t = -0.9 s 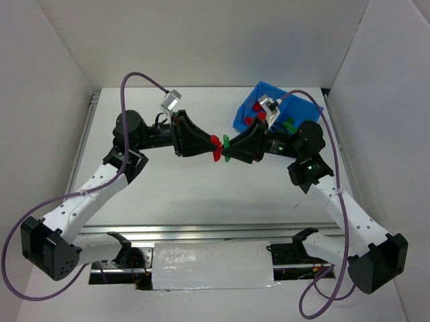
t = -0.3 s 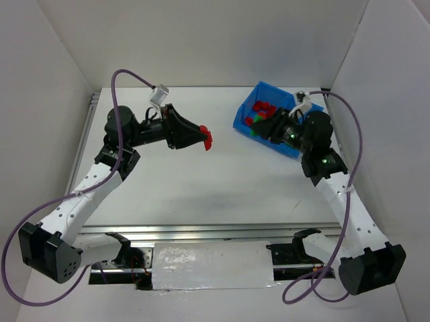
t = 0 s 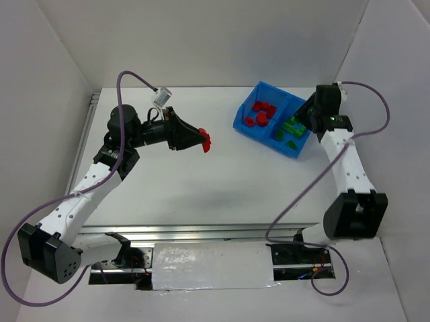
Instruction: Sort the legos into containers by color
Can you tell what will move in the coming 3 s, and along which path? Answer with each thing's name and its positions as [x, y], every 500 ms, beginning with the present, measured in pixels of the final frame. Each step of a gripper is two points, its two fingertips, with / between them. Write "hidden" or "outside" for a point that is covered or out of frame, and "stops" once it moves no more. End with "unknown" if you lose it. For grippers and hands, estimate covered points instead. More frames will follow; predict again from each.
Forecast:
red rounded lego: [205, 140] [202, 137] [245, 114] [262, 114] [261, 123] stops
robot's left gripper: [204, 134]/[206, 138] [201, 131]/[204, 134] [241, 108]/[247, 110] [256, 103]/[263, 105] [244, 97]/[261, 100] [135, 107]/[163, 103] [89, 169]/[117, 160]
robot's right gripper: [296, 114]/[302, 120] [290, 110]/[307, 122] [291, 123]/[308, 139] [285, 150]/[303, 164] [283, 151]/[304, 163] [300, 149]/[325, 158] [303, 165]/[328, 172]

